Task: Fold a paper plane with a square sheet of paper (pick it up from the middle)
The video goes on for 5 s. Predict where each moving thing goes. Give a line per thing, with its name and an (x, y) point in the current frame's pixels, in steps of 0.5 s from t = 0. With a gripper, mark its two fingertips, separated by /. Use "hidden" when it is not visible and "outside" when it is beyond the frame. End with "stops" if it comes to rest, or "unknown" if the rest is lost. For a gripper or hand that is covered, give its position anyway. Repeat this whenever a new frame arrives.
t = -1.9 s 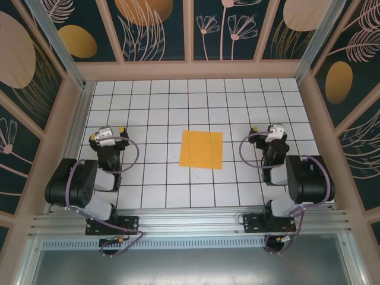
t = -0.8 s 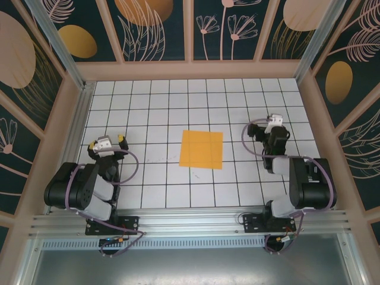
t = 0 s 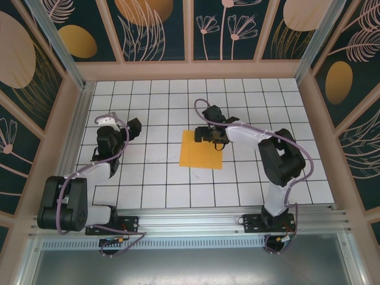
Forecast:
robot's left gripper: (118, 126)/(135, 120) (121, 129)/(138, 123) (123, 130)/(139, 125) (125, 130)/(141, 125) stops
robot's right gripper: (200, 137)/(219, 138) (190, 143)/(208, 143) (191, 146)/(209, 146) (192, 147)/(212, 148) (192, 146)/(212, 147) (193, 150)/(211, 151) (195, 149)/(210, 150) (197, 148)/(208, 148) (195, 147)/(212, 147) (196, 149)/(211, 149) (198, 147)/(207, 147)

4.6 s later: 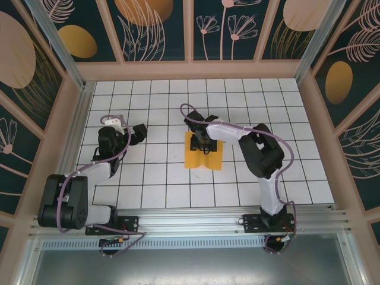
orange square paper sheet: (204, 150) (204, 148) (205, 147) (205, 145) (207, 146) (209, 146) stops
robot's left gripper: (127, 130)/(143, 126) (128, 129)/(143, 126) (129, 127)/(145, 124) (140, 125)/(154, 122) (155, 125)/(169, 123) (163, 123)/(177, 122) (166, 125)/(180, 124) (178, 127)/(190, 127) (181, 128)/(192, 127) (185, 130)/(195, 129) (186, 130)/(196, 129)
robot's right gripper: (197, 149)/(210, 149) (198, 145)/(206, 145) (191, 131)/(198, 133) (205, 143)/(213, 146) (211, 142)/(222, 147) (212, 143)/(223, 148) (213, 144)/(224, 148) (217, 145)/(228, 149) (216, 146)/(227, 150) stops

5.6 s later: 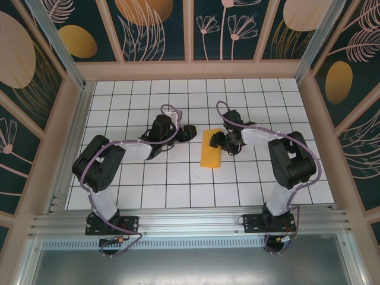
robot's left gripper: (187, 131)/(196, 130) (188, 131)/(196, 131) (198, 136)/(202, 135) (203, 139)/(206, 138) (206, 141)/(207, 141) stops
robot's right gripper: (213, 146)/(225, 150) (214, 146)/(225, 150) (214, 146)/(226, 150) (214, 146)/(225, 150) (214, 146)/(225, 150) (214, 146)/(225, 150) (213, 146)/(225, 149) (213, 144)/(226, 148) (217, 139)/(220, 141) (217, 145)/(219, 146) (218, 148)/(220, 150)

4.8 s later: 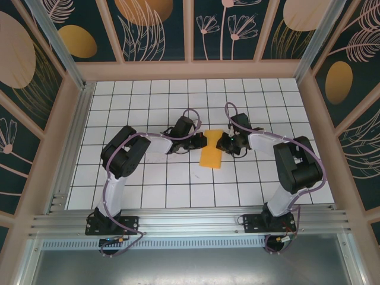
robot's right gripper: (218, 148)/(220, 149) (219, 149)/(221, 150) (218, 149)/(221, 150) (218, 154)/(221, 155) (219, 155)/(222, 156) (218, 157)/(220, 158) (219, 161)/(221, 162) (219, 161)/(221, 162) (219, 160)/(221, 162) (218, 157)/(221, 159) (215, 160)/(218, 161)

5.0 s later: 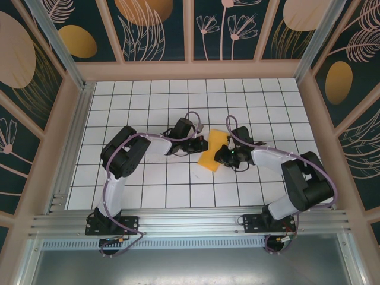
robot's left gripper: (209, 148)/(209, 148) (209, 148)/(209, 148) (209, 148)/(210, 148) (210, 148)/(210, 148) (210, 148)/(210, 148) (211, 145)/(212, 144) (212, 143)/(213, 143) stops
robot's right gripper: (215, 160)/(218, 161) (216, 162)/(219, 163) (212, 164)/(215, 166) (213, 167)/(216, 169) (213, 165)/(216, 166) (224, 144)/(229, 148) (227, 137)/(230, 140) (225, 139)/(228, 142) (222, 145)/(224, 146) (223, 150)/(225, 151) (224, 150)/(225, 151)

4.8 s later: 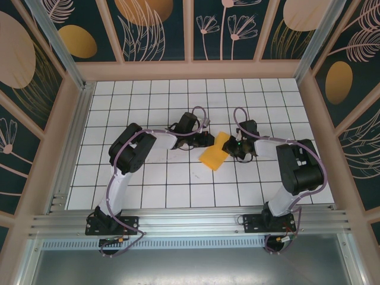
robot's right gripper: (224, 150)/(225, 151) (224, 150)/(225, 151) (224, 149)/(225, 150) (224, 149)/(225, 150) (223, 148)/(225, 150) (228, 144)/(229, 145) (229, 146)/(230, 147) (234, 144)/(235, 145) (234, 137)/(236, 138) stops

